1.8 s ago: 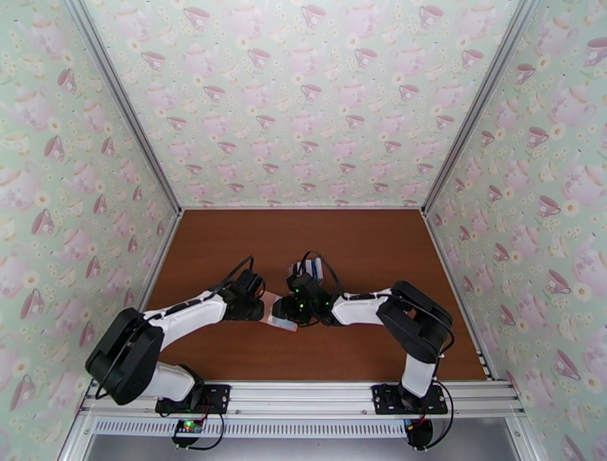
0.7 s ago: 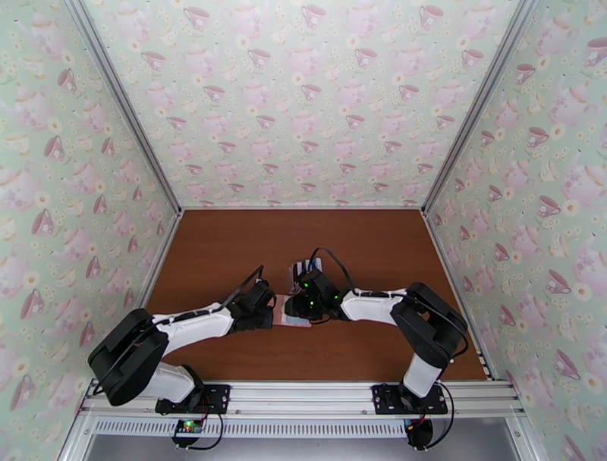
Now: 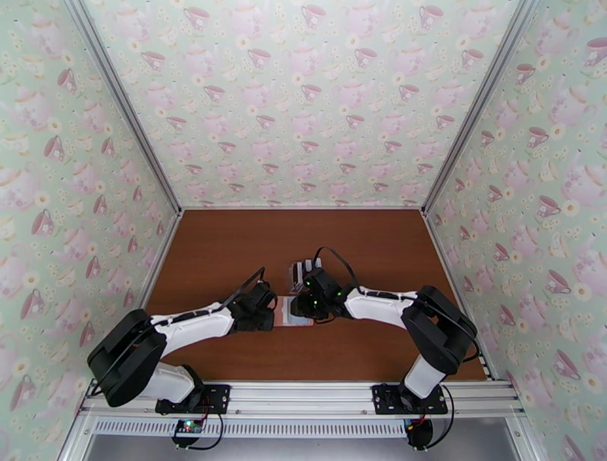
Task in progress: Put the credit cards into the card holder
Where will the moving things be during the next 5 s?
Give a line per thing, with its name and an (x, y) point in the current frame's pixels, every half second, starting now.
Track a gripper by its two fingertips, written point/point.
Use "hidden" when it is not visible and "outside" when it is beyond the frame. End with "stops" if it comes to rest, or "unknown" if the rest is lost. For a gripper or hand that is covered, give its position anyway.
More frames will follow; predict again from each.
left gripper: (272, 324)/(273, 320) (281, 309)/(283, 299) (282, 318)/(284, 307) (284, 320)/(285, 310) (286, 323)/(287, 312) (288, 325)/(289, 314) stops
right gripper: (291, 312)/(292, 304) (292, 308)/(292, 300) (294, 304)/(294, 296) (294, 304)/(294, 296) (293, 304)/(293, 296) (292, 304)/(293, 296) (289, 304)/(290, 297) stops

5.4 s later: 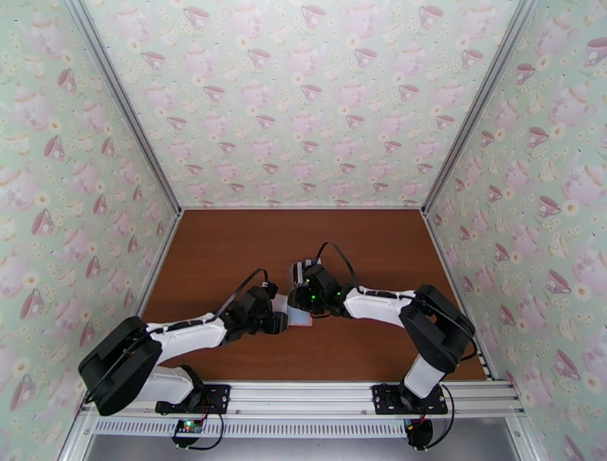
left gripper: (285, 326)/(286, 318) (282, 321)/(283, 312) (277, 315)/(279, 307) (276, 315)/(278, 308) (276, 316)/(278, 309) (276, 318)/(278, 311) (277, 315)/(279, 307) (278, 312)/(279, 304) (279, 300)/(280, 291) (285, 283)/(285, 274) (291, 277)/(291, 269)
right gripper: (288, 304)/(289, 297) (286, 303)/(287, 296) (287, 303)/(287, 295) (289, 305)/(290, 298) (293, 311)/(294, 304) (296, 316)/(297, 309) (295, 314)/(296, 307) (294, 311)/(295, 304) (293, 306)/(294, 297) (299, 292)/(299, 281) (308, 279)/(308, 268)

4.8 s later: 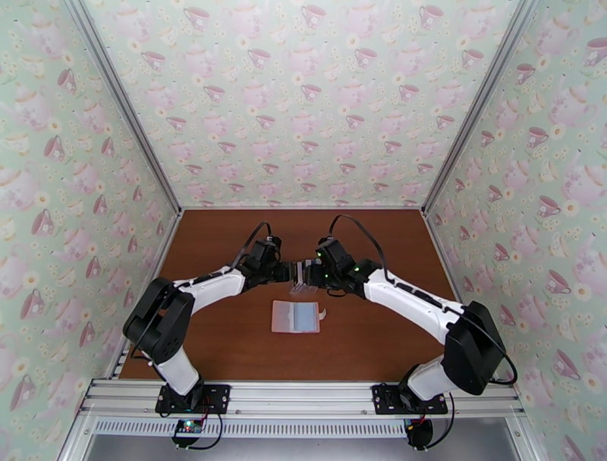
right gripper: (306, 282)/(306, 270) (310, 276)/(309, 266) (309, 274)/(306, 265) (310, 275)/(307, 266) (311, 274)/(308, 265) (311, 273)/(309, 264) (312, 271)/(309, 263) (311, 270)/(308, 262) (310, 270)/(308, 262) stops

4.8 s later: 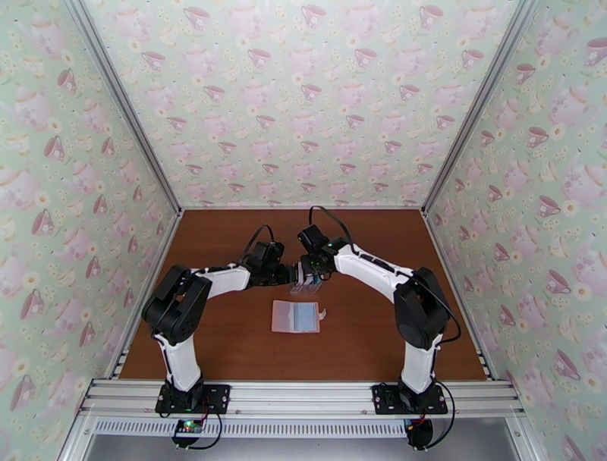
blue credit card: (314, 272) (314, 272) (314, 272) (314, 272) (314, 272) (314, 273) (314, 273) (307, 295) (301, 302) (299, 307) (299, 312)
left gripper: (295, 280)/(295, 270) (295, 280)/(295, 270) (295, 280)/(295, 270) (295, 280)/(295, 270) (294, 279)/(294, 269) (293, 276)/(293, 266) (291, 273)/(291, 263) (285, 299)/(285, 289) (283, 313)/(285, 306) (281, 319)/(283, 313) (280, 321)/(281, 315)
right gripper: (306, 271)/(303, 263) (306, 272)/(303, 264) (306, 274)/(303, 265) (306, 274)/(303, 265) (308, 273)/(305, 265) (310, 276)/(309, 268) (313, 279)/(313, 271) (310, 298)/(310, 292) (306, 304)/(307, 300) (304, 311)/(305, 306) (304, 315)/(305, 310)

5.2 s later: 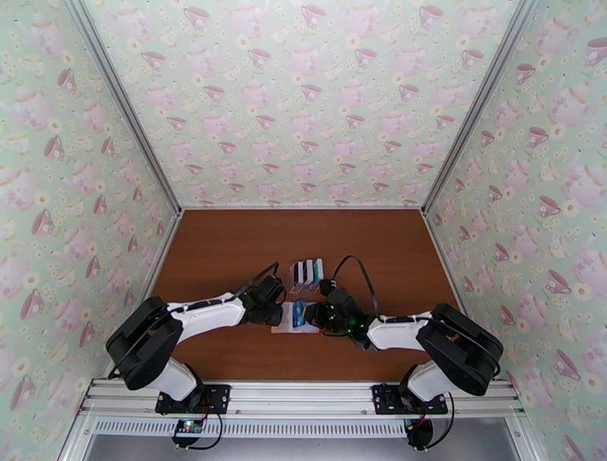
blue credit card: (300, 314) (299, 314) (298, 315) (296, 316) (294, 317) (293, 317) (293, 318) (291, 319) stops
right gripper: (304, 317)/(305, 312) (304, 317)/(305, 313) (303, 318)/(304, 313) (301, 319)/(302, 314) (300, 320)/(301, 315) (298, 319)/(299, 314) (296, 319)/(296, 314) (292, 321)/(292, 315) (288, 322)/(288, 317) (287, 321)/(288, 315) (290, 319)/(290, 312)

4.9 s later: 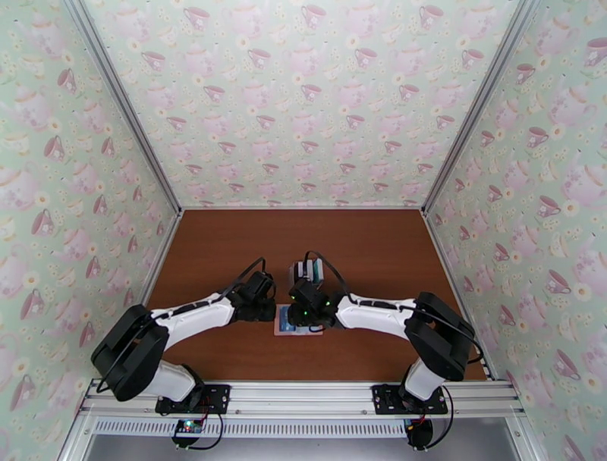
left gripper: (274, 317)/(275, 309) (279, 314)/(281, 305) (285, 322)/(287, 312) (289, 329)/(291, 319) (289, 333)/(290, 324) (291, 334)/(292, 324) (292, 334)/(293, 323) stops
right gripper: (288, 321)/(288, 314) (298, 313)/(298, 304) (302, 313)/(302, 304) (304, 313)/(304, 305) (304, 314)/(304, 306) (303, 314)/(303, 306) (302, 313)/(302, 304) (299, 313)/(299, 304) (295, 313)/(295, 304) stops

